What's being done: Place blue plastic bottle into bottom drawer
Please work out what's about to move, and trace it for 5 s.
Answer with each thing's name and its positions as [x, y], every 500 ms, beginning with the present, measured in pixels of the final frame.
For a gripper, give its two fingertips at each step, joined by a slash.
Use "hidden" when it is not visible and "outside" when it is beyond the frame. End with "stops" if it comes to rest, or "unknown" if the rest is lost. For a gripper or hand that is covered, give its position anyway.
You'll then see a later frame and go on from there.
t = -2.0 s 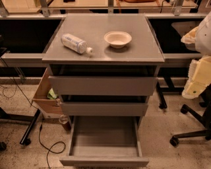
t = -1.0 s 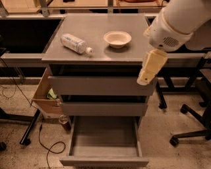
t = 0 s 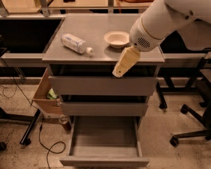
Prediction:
clear plastic bottle with blue label: [76, 44] [76, 44] [76, 44] [76, 44] [76, 44] [76, 44] [76, 44] [76, 44] [76, 44] [77, 44] [79, 48]
robot gripper with yellow fingers: [117, 75]/[118, 70] [98, 71]/[100, 67] [78, 68]/[81, 63] [65, 61]/[68, 55] [59, 53]/[63, 46] [63, 54]/[68, 45] [68, 55]/[73, 44] [72, 55]/[77, 41] [76, 51]/[79, 41] [77, 52]/[80, 43] [81, 56]/[84, 47]

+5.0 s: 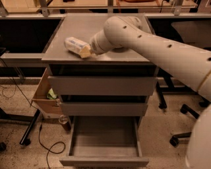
clear plastic bottle with blue label: [79, 48] [82, 55] [85, 63] [87, 75] [90, 93] [93, 109] [95, 120] [95, 120] [97, 120] [104, 125] [108, 132]
robot gripper with yellow fingers: [81, 56]/[84, 47] [86, 65]/[88, 55] [90, 74]/[92, 63] [93, 85]/[95, 74] [95, 101]/[96, 91] [96, 114]/[97, 106] [96, 124]/[97, 117] [95, 124]/[96, 117] [98, 123]/[99, 117] [105, 127]/[106, 122] [109, 134]/[111, 129]

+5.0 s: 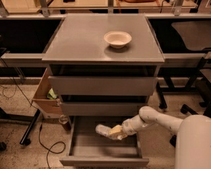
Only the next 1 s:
clear plastic bottle with blue label: [108, 132] [106, 136] [103, 138]
robot gripper with yellow fingers: [109, 134]/[111, 129] [108, 136]/[109, 134] [105, 138]/[106, 136]

